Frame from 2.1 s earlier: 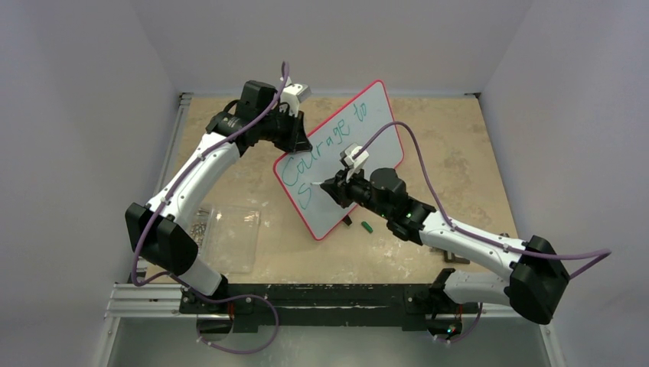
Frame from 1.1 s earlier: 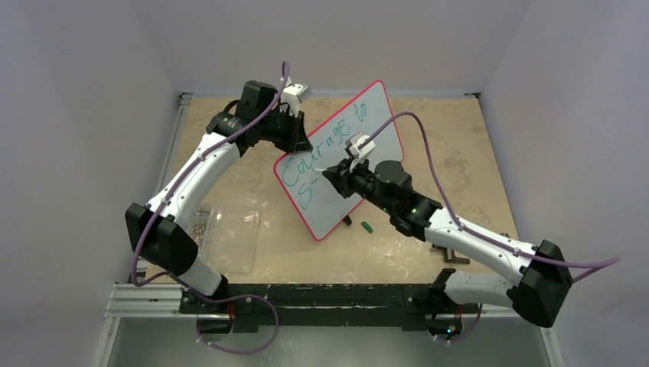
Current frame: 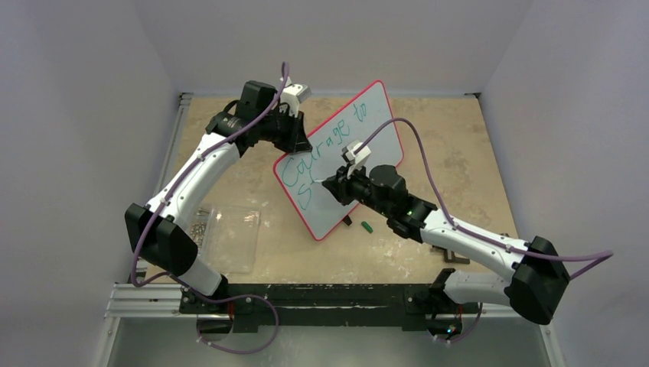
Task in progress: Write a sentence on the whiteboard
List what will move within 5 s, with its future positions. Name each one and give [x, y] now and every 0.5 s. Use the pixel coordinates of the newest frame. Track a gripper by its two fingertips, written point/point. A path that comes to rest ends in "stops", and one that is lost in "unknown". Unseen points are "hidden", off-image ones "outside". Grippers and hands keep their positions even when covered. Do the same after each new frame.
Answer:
white marker with green ink: [328, 185] [333, 196] [335, 190] [343, 178] [344, 172] [338, 173] stops
robot's right gripper: [325, 180]/[327, 179] [330, 192]/[331, 190] [331, 186]/[334, 185] [339, 174]/[341, 173] [342, 166]/[344, 165] [334, 170]/[336, 169] [331, 174]/[333, 173] [332, 180]/[333, 178] [333, 178]/[335, 176] [332, 169]/[334, 168] [332, 169]/[334, 168]

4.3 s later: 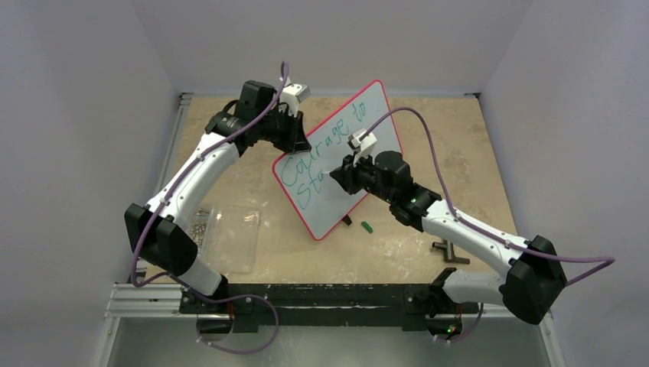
white marker with green ink: [336, 175] [337, 175] [339, 174] [341, 170] [342, 166] [340, 172] [339, 172] [339, 171] [342, 171] [346, 170] [351, 169]
robot's right gripper: [333, 171]/[335, 170] [332, 169]/[334, 167] [336, 176]/[338, 174] [339, 163]/[341, 162] [339, 160]/[341, 159] [338, 171]/[340, 170] [340, 177]/[342, 176] [336, 168]/[338, 167] [342, 162]/[344, 161] [344, 170]/[346, 169] [348, 167]/[350, 166]

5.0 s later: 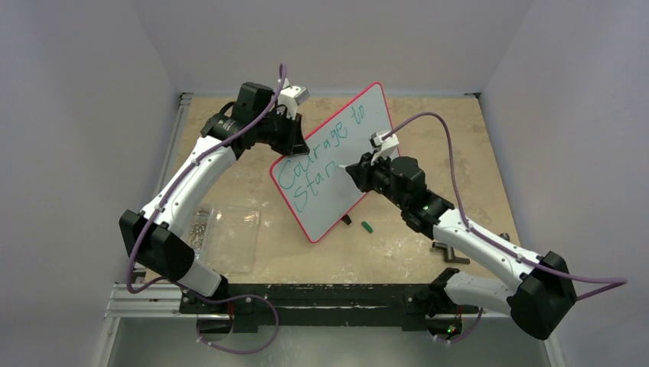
white marker with green ink: [351, 169] [350, 165] [350, 161] [348, 164] [350, 167] [350, 157] [349, 150] [354, 165] [354, 157] [352, 139] [349, 122]
robot's right gripper: [349, 166]/[351, 165] [357, 156]/[359, 156] [350, 156]/[352, 155] [344, 159]/[346, 158] [347, 165]/[349, 164] [348, 154]/[350, 153] [345, 144]/[347, 143] [351, 164]/[354, 164] [355, 167]/[357, 166] [348, 142]/[350, 141] [348, 114]/[349, 115]

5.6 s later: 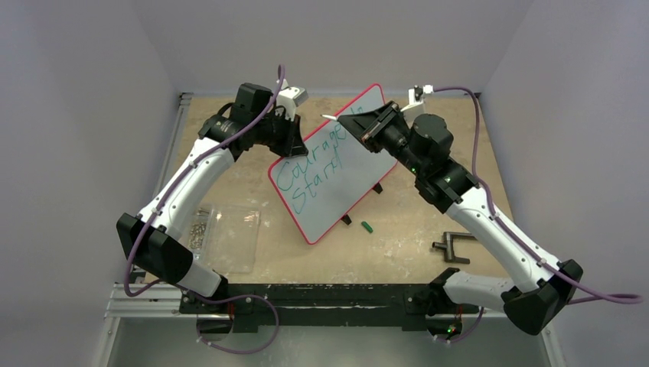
white marker with green ink: [345, 121] [360, 153] [349, 187] [337, 202] [337, 200] [339, 198] [335, 196] [334, 197] [338, 209] [340, 206] [341, 196]
robot's right gripper: [342, 117]/[343, 119] [357, 149]/[359, 149] [347, 190]/[349, 189] [330, 203]/[331, 202] [330, 200]/[332, 199] [338, 195]/[340, 194] [332, 191]/[334, 190] [330, 193]/[332, 192] [336, 207]/[337, 206] [338, 205]/[340, 204] [338, 193]/[340, 192]

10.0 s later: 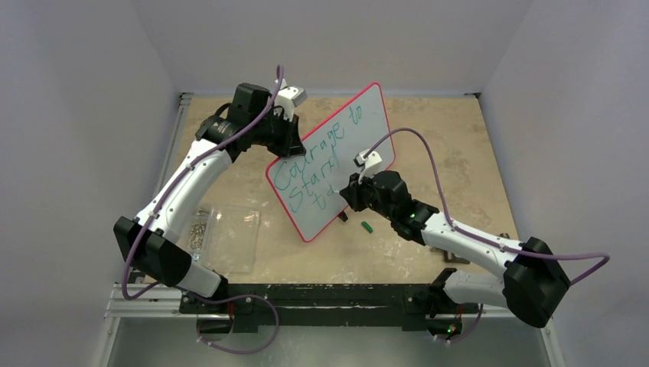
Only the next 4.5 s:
white marker with green ink: [345, 194] [349, 193] [346, 180] [348, 185] [351, 191] [350, 182] [351, 172] [353, 178] [358, 183] [359, 182]
robot's right gripper: [342, 190]/[344, 189] [346, 189]/[348, 188] [343, 175]/[346, 174] [343, 175]/[345, 174] [348, 194]/[350, 193] [348, 179]/[350, 178] [349, 167]/[352, 167] [350, 173]/[353, 172] [355, 183]/[357, 182] [359, 177]/[361, 177]

